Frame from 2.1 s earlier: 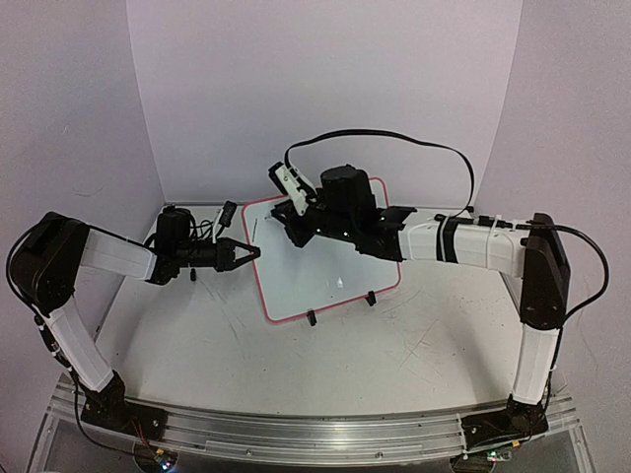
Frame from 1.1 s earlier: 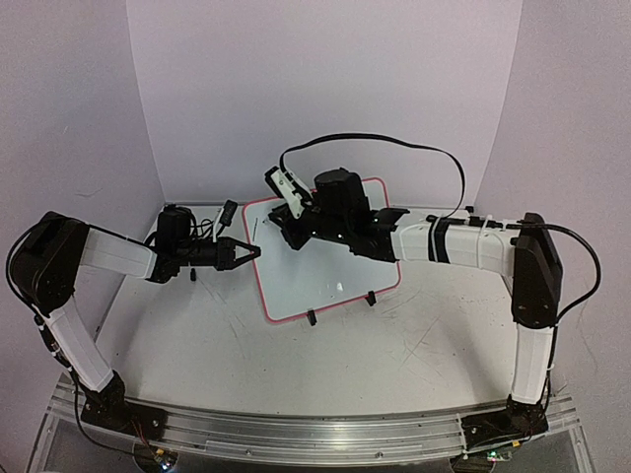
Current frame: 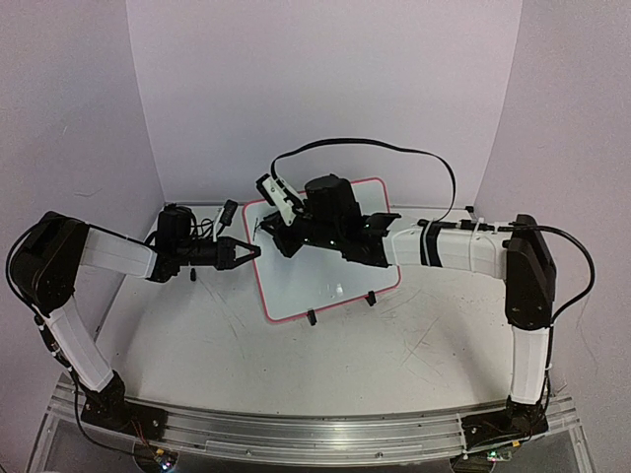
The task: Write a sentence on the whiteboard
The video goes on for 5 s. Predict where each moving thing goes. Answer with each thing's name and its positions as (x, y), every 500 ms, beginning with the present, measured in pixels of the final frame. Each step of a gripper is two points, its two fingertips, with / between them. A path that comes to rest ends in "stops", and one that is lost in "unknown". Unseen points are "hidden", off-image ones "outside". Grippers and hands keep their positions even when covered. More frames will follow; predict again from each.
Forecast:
whiteboard marker: (271, 223) (276, 226) (284, 228) (287, 212) (286, 208) (284, 210) (285, 212) (286, 213) (285, 213) (285, 214) (285, 219)
robot's right gripper: (265, 223)/(266, 221) (269, 226)/(271, 224) (276, 228)/(278, 226) (282, 207)/(284, 206) (278, 207)/(280, 206) (278, 208)/(280, 207) (278, 218)/(280, 217) (279, 211)/(281, 210) (278, 212)/(280, 211) (277, 214)/(280, 212) (278, 218)/(280, 216)

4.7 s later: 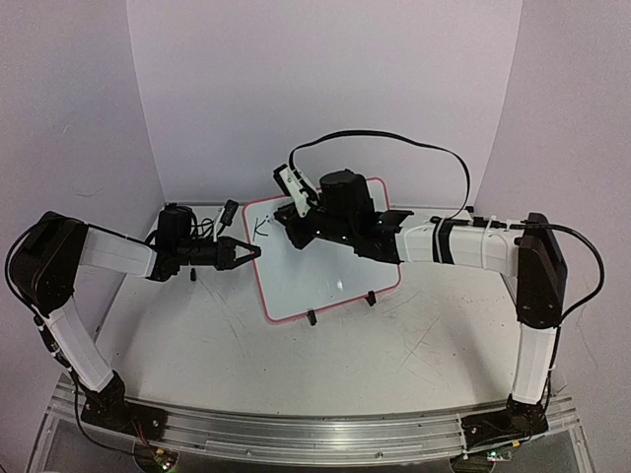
whiteboard marker: (285, 215) (285, 222) (286, 227) (290, 219) (292, 211) (292, 212) (290, 220) (291, 226) (294, 224) (298, 221) (300, 220)
robot's right gripper: (278, 214)/(280, 212) (278, 223)/(280, 222) (278, 229)/(280, 227) (282, 223)/(284, 222) (286, 211)/(288, 209) (285, 211)/(287, 210) (284, 219)/(286, 218) (283, 226)/(285, 225) (287, 209)/(290, 208) (290, 212)/(292, 211) (294, 220)/(296, 219)

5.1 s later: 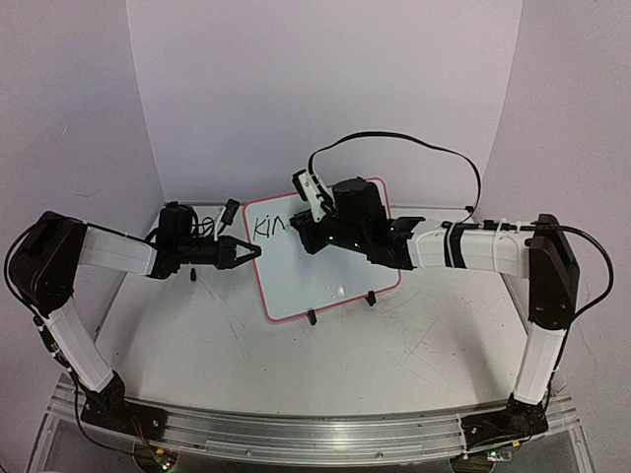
whiteboard marker: (300, 221) (301, 224) (309, 214) (309, 205) (306, 205) (302, 211) (301, 224) (303, 219) (306, 206) (309, 198) (314, 210)
robot's right gripper: (294, 220)/(296, 219) (295, 223)/(297, 221) (302, 213)/(304, 212) (305, 207)/(307, 205) (299, 206)/(301, 204) (296, 210)/(298, 209) (294, 225)/(296, 224) (298, 222)/(301, 220) (304, 198)/(307, 197) (302, 195)/(304, 194) (305, 217)/(307, 216)

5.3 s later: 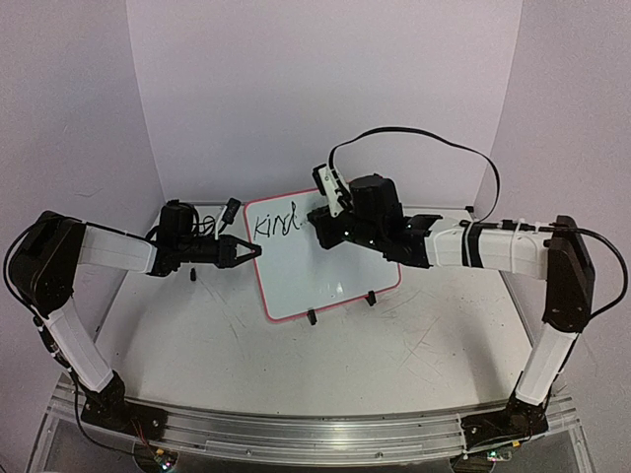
whiteboard marker: (317, 217) (313, 209) (319, 206) (323, 201) (318, 204) (317, 206) (316, 203) (317, 208) (318, 215) (319, 215) (321, 203)
robot's right gripper: (310, 216)/(312, 215) (307, 209)/(309, 208) (312, 210)/(314, 208) (318, 200)/(320, 198) (313, 202)/(315, 201) (312, 204)/(314, 202) (310, 202)/(312, 201) (311, 206)/(313, 205) (313, 217)/(315, 216) (313, 213)/(315, 212) (315, 202)/(318, 201)

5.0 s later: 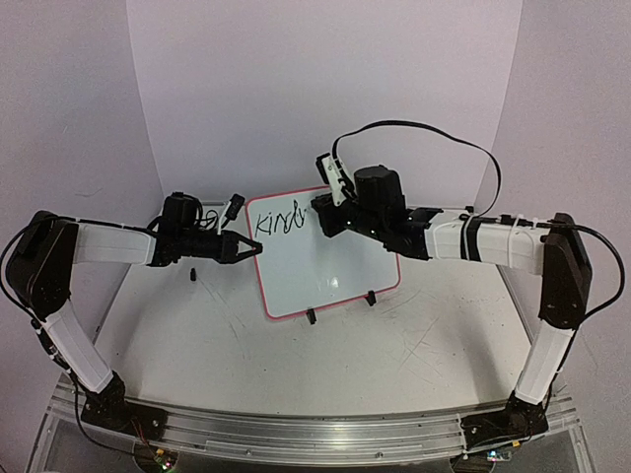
whiteboard marker: (320, 203) (324, 205) (327, 213) (331, 208) (333, 205) (334, 206) (337, 202) (337, 203) (338, 208) (340, 213) (347, 200)
robot's right gripper: (315, 202)/(317, 201) (318, 200)/(320, 199) (321, 213)/(323, 212) (327, 206)/(329, 205) (326, 206)/(328, 205) (329, 205)/(331, 204) (331, 202)/(334, 202) (328, 197)/(331, 197) (327, 203)/(329, 203) (333, 214)/(336, 213) (342, 195)/(344, 195)

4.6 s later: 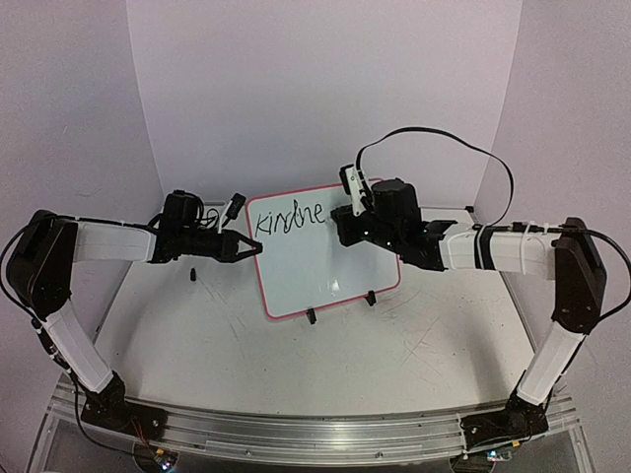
whiteboard marker: (340, 214) (348, 198) (346, 198) (344, 197) (344, 202) (344, 208) (350, 213) (345, 216) (352, 201) stops
robot's right gripper: (334, 213)/(337, 212) (343, 195)/(345, 195) (341, 197)/(344, 197) (339, 197)/(341, 196) (335, 198)/(337, 197) (338, 207)/(340, 207) (344, 213)/(346, 213) (338, 217)/(340, 217) (353, 193)/(355, 192) (351, 193)/(353, 193) (347, 192)/(349, 191)

